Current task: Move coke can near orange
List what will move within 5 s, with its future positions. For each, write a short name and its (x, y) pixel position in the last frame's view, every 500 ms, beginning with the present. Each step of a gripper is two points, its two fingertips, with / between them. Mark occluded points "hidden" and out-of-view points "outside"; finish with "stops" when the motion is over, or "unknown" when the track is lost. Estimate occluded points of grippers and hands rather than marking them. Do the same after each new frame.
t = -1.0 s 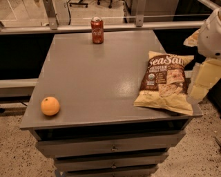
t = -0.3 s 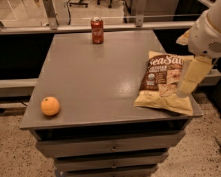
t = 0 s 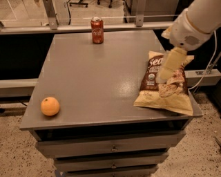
robot gripper: (160, 81)/(163, 35) (137, 63)/(146, 23) (125, 53)/(137, 17) (111, 49)/(124, 18) (96, 44)/(111, 19) (87, 40)/(101, 20) (87, 38)/(99, 21) (87, 36)/(98, 22) (87, 33)/(96, 24) (89, 31)/(97, 23) (92, 28)/(97, 23)

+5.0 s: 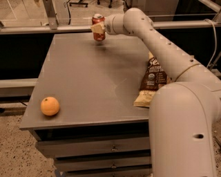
red coke can: (99, 28) (93, 27) (87, 28) (82, 29) (78, 32) (76, 46) (74, 63) (73, 71) (69, 78) (69, 83) (68, 87)
robot gripper: (92, 28)/(97, 23) (86, 28)/(92, 20) (81, 30)/(87, 20) (75, 32)/(82, 21) (71, 35)/(78, 23) (70, 50)/(75, 36) (69, 67)/(72, 52) (68, 76)/(70, 59) (65, 84)/(66, 66) (68, 93)/(63, 67) (70, 102)/(60, 68)

